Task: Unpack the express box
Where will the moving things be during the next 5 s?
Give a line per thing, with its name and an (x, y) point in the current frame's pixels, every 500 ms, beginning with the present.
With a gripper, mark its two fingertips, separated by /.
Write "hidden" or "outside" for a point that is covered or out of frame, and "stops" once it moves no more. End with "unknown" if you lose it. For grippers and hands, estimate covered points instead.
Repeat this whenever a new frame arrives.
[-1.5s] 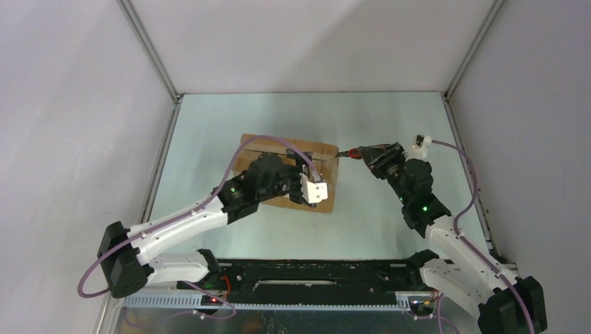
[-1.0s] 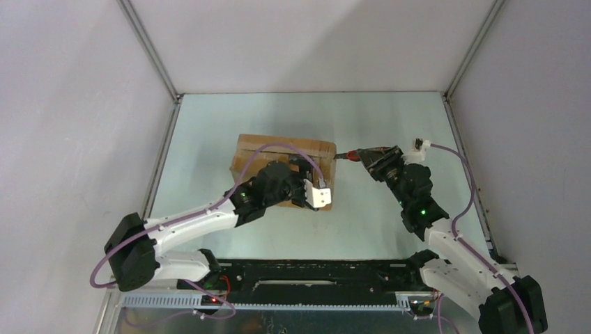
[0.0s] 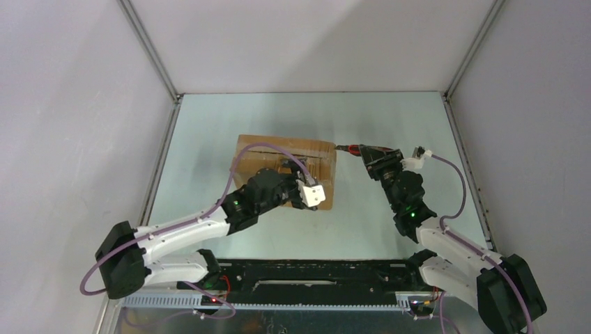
red and black utility knife: (367, 150) (370, 155) (372, 160) (370, 157) (367, 152) (365, 154) (364, 155) (363, 157) (359, 154) (355, 155) (361, 159)
robot's right gripper: (362, 145)/(363, 147) (362, 149)/(363, 152) (364, 158)/(365, 160) (366, 148)/(367, 151) (362, 147)/(363, 149) (360, 143)/(361, 146) (356, 146)/(356, 149) (357, 151)/(357, 153) (351, 149)/(351, 152) (339, 164)/(339, 166) (342, 175)/(342, 176)

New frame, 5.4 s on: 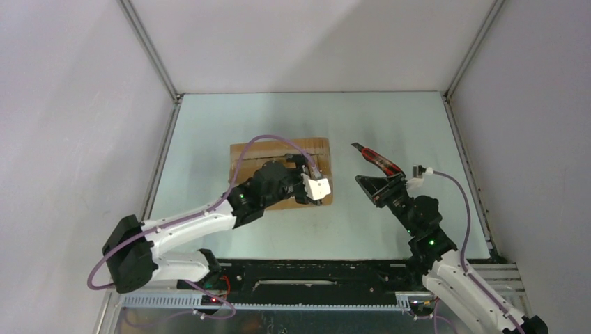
red and black utility knife: (378, 161) (372, 148) (351, 167) (342, 176) (339, 181) (334, 191) (331, 199) (332, 200) (343, 190) (353, 180) (364, 167)
robot's left gripper: (311, 156)/(319, 183) (303, 132)/(318, 164) (323, 145)/(325, 177) (330, 172)/(329, 193) (331, 188)/(331, 192) (326, 200)/(325, 201) (325, 208)/(325, 210) (322, 212)/(322, 213) (321, 214)/(321, 216) (311, 158)/(327, 176) (291, 106)/(319, 115)
robot's right gripper: (357, 176)/(357, 177) (354, 173)/(354, 173) (342, 199)/(342, 198) (338, 208)/(338, 206) (337, 211)/(336, 210) (343, 197)/(345, 187) (333, 206)/(334, 200) (329, 206)/(331, 203) (331, 208)/(331, 206) (355, 182)/(356, 182) (368, 165)/(369, 166)

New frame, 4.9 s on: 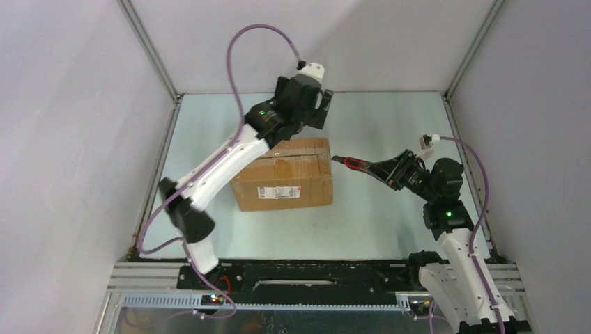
red and black utility knife: (364, 166) (368, 170) (366, 179) (365, 180) (364, 180) (364, 181) (365, 182) (364, 181) (365, 175) (364, 167) (362, 168)
robot's left gripper: (288, 104)/(317, 112) (307, 127)/(327, 136) (315, 139)/(334, 148) (270, 143)/(297, 147) (280, 161)/(309, 174) (308, 158)/(316, 189) (317, 170)/(316, 200) stops
robot's right gripper: (366, 165)/(368, 167) (370, 168)/(372, 170) (369, 178)/(371, 179) (369, 179)/(370, 181) (369, 180)/(370, 181) (367, 180)/(369, 181) (367, 180)/(368, 181) (366, 181)/(367, 183) (366, 174)/(367, 177) (368, 165)/(368, 167) (366, 166)/(366, 169)

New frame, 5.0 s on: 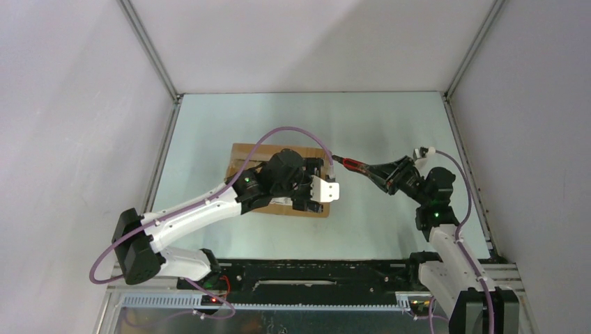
red and black utility knife: (362, 168) (362, 171) (361, 175) (358, 182) (356, 189) (354, 192) (353, 194) (351, 197) stops
robot's left gripper: (317, 169)/(317, 198) (318, 169)/(318, 198) (319, 170)/(319, 199) (320, 169)/(319, 198) (314, 168)/(315, 199) (300, 124)/(322, 146) (286, 144)/(313, 155) (235, 153)/(266, 157) (219, 171)/(246, 163) (224, 163)/(247, 155) (223, 162)/(246, 156)
robot's right gripper: (365, 167)/(365, 169) (363, 170)/(363, 172) (359, 172)/(359, 174) (355, 183)/(355, 186) (354, 193)/(354, 195) (357, 194)/(356, 196) (355, 199)/(355, 200) (353, 202)/(353, 203) stops

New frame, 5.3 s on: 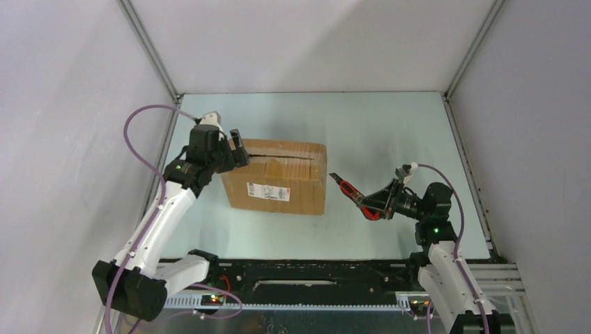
red and black utility knife: (355, 197) (347, 198) (338, 201) (347, 198) (336, 202) (322, 205) (319, 201) (316, 183) (317, 158) (332, 145) (350, 140)
robot's left gripper: (223, 162)/(246, 156) (223, 162)/(246, 156) (224, 159)/(247, 154) (212, 160)/(240, 157) (252, 149)/(275, 155) (301, 180)/(310, 185) (313, 185)/(314, 185) (307, 172)/(307, 172) (298, 150)/(298, 149) (323, 143)/(323, 143) (335, 145)/(331, 132)
robot's right gripper: (357, 201)/(357, 202) (349, 202)/(349, 204) (337, 207)/(337, 210) (347, 205)/(347, 206) (338, 214)/(338, 213) (321, 213)/(321, 212) (316, 209)/(316, 209) (314, 181)/(318, 183) (325, 158)/(334, 158) (330, 128)/(341, 132) (339, 118)/(342, 119)

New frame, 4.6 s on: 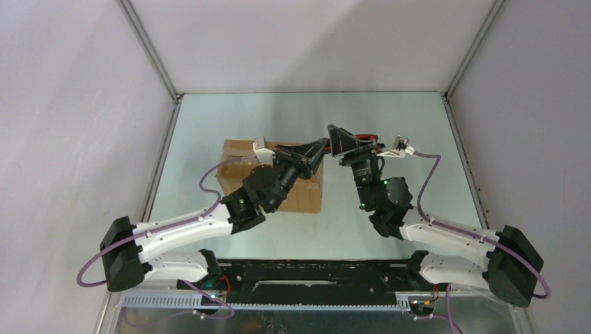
red and black utility knife: (338, 145) (355, 138) (362, 139) (357, 148) (353, 148) (350, 149) (349, 149) (350, 149) (350, 150) (358, 151) (364, 152)
robot's left gripper: (327, 141)/(327, 140) (334, 144)/(330, 130) (318, 151)/(328, 146) (339, 162)/(345, 161) (348, 159)/(348, 159) (345, 159)/(345, 159) (340, 159)/(340, 159) (343, 159)/(343, 159) (343, 161)/(343, 161) (329, 162)/(335, 159) (257, 148)/(280, 157)
robot's right gripper: (332, 124)/(340, 127) (348, 113)/(349, 114) (354, 120)/(355, 122) (340, 130)/(339, 131) (337, 129)/(335, 131) (337, 131)/(336, 136) (339, 135)/(337, 140) (343, 125)/(341, 129) (347, 125)/(347, 127) (357, 128)/(357, 130) (368, 131)/(368, 134)

